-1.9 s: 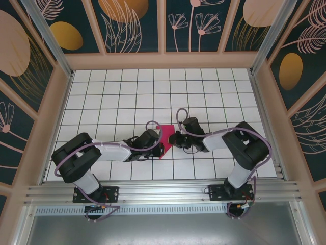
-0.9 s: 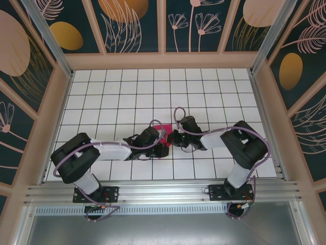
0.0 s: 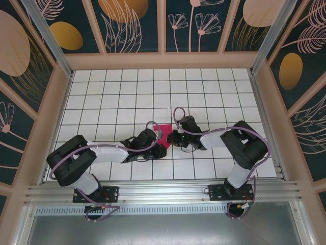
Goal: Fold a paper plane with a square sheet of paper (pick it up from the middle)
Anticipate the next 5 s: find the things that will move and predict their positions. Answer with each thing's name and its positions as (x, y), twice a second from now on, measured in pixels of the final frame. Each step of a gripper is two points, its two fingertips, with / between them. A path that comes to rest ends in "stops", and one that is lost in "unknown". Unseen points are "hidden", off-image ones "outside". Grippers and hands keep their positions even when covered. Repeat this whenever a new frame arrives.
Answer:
robot's left gripper: (166, 153)/(167, 153) (161, 152)/(162, 152) (162, 152)/(162, 152) (163, 152)/(163, 152) (161, 154)/(161, 154) (159, 154)/(159, 154) (157, 156)/(157, 156) (153, 151)/(155, 151) (161, 141)/(162, 140) (159, 142)/(159, 142) (158, 143)/(159, 143)
robot's right gripper: (167, 140)/(167, 140) (167, 140)/(168, 141) (163, 143)/(164, 143) (163, 142)/(164, 142) (163, 142)/(164, 142) (163, 142)/(164, 142) (163, 142)/(164, 142) (163, 141)/(164, 141) (174, 131)/(178, 132) (171, 137)/(177, 140) (168, 139)/(173, 141)

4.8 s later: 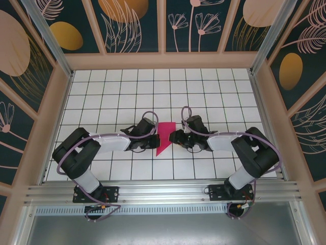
robot's left gripper: (158, 143)/(159, 143) (158, 143)/(159, 143) (155, 141)/(158, 141) (149, 144)/(155, 145) (149, 148)/(156, 150) (149, 145)/(155, 147) (150, 145)/(153, 146) (149, 145)/(153, 146) (148, 144)/(153, 145) (149, 144)/(152, 145) (150, 145)/(151, 145)
robot's right gripper: (169, 139)/(175, 141) (166, 138)/(170, 139) (166, 139)/(167, 139) (162, 139)/(162, 139) (160, 138)/(160, 138) (159, 137)/(160, 137) (159, 137)/(160, 138) stops

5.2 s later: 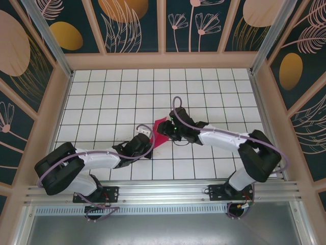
robot's right gripper: (159, 130)/(165, 133) (163, 130)/(167, 132) (154, 134)/(156, 135) (153, 134)/(155, 135) (154, 134)/(156, 134) (154, 135)/(155, 135) (153, 133)/(155, 134) stops

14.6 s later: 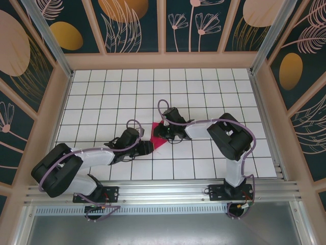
robot's left gripper: (147, 148)/(153, 147) (149, 149)/(151, 148) (150, 149)/(150, 149) (149, 148)/(150, 148) (149, 148)/(150, 148) (147, 148)/(150, 147) (153, 142)/(154, 142) (153, 145)/(153, 145) (149, 149)/(149, 149) (148, 157)/(149, 157) (153, 143)/(153, 143)

